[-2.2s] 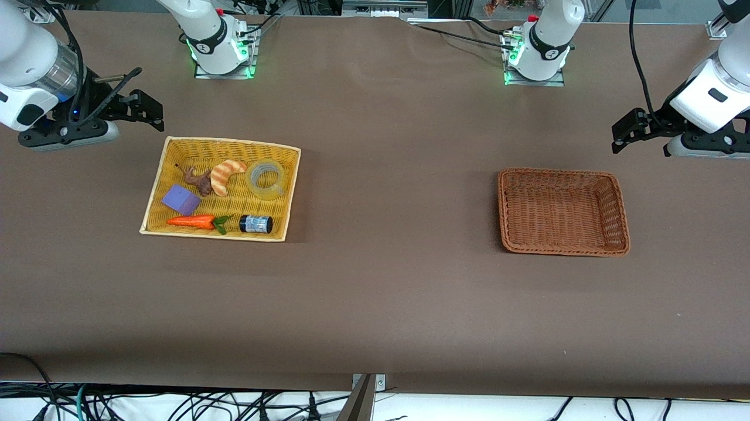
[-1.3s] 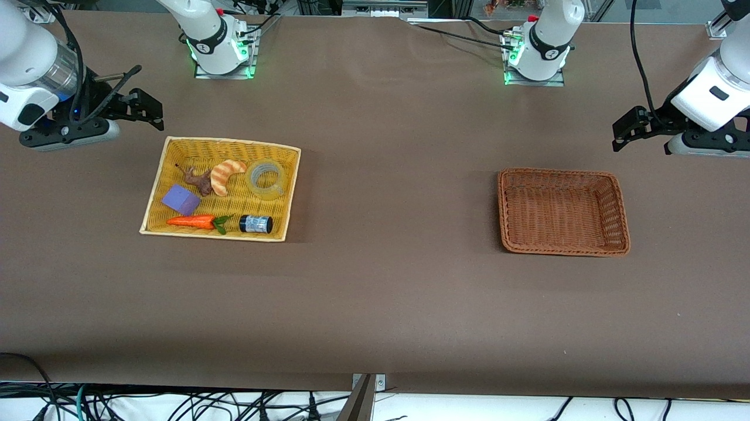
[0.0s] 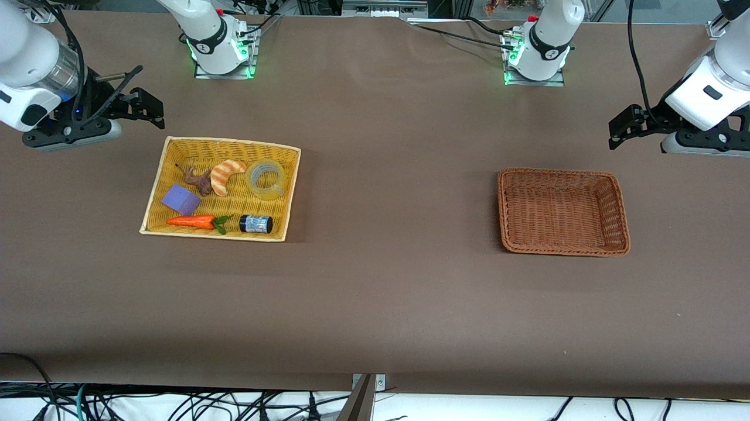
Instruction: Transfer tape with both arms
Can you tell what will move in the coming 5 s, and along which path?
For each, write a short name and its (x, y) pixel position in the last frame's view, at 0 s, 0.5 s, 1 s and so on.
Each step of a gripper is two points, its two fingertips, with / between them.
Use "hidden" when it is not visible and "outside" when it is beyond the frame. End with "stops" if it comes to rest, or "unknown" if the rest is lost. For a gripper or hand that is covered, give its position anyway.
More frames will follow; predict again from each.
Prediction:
yellow tape roll: (266, 178) (266, 178) (266, 178) (266, 178) (267, 178) (270, 178) (276, 170) (350, 156) (386, 160) (412, 167) (415, 168)
robot's right gripper: (117, 134)/(162, 126) (165, 159)/(204, 150) (214, 177)/(247, 170) (229, 176)/(258, 171) (240, 178)/(260, 175) (250, 179)/(256, 178) (244, 173)/(252, 171) (324, 157)/(332, 156) (388, 157)/(395, 157) (397, 164)/(404, 164) (395, 165)/(409, 166)

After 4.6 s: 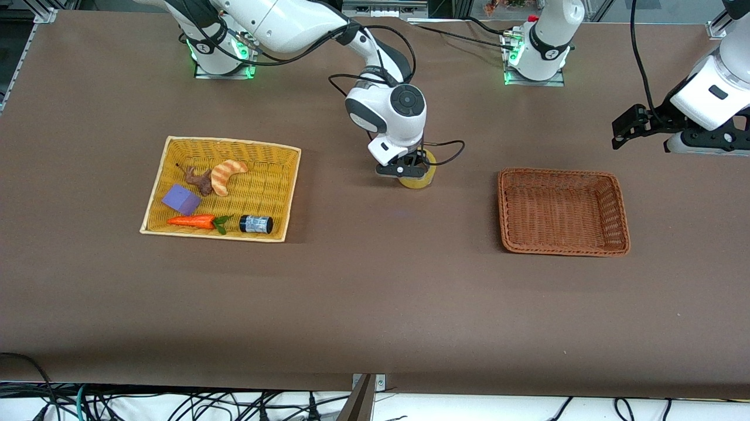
yellow tape roll: (415, 168) (415, 168) (415, 168) (415, 168) (415, 168) (415, 168) (423, 167) (472, 171) (556, 197) (545, 207) (547, 206)
robot's left gripper: (615, 145)/(662, 148) (605, 141)/(651, 145) (580, 126)/(625, 133) (506, 145)/(544, 154) (426, 157)/(459, 164) (411, 166)/(439, 172) (426, 173)/(435, 175) (482, 165)/(491, 166) (582, 204)/(589, 207) (555, 206)/(569, 213) (582, 169)/(624, 187)
robot's right gripper: (397, 164)/(404, 165) (395, 166)/(410, 167) (361, 173)/(395, 176) (263, 172)/(302, 168) (167, 165)/(207, 156) (133, 168)/(175, 157) (125, 167)/(167, 157) (119, 167)/(162, 158) stops

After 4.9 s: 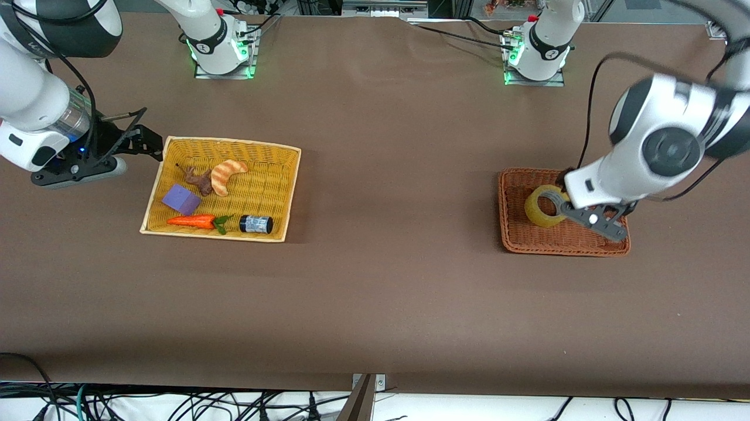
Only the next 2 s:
robot's left gripper: (565, 189)/(601, 207) (638, 151)/(688, 162) (611, 161)/(658, 167) (612, 153)/(659, 159) (614, 150)/(660, 156)

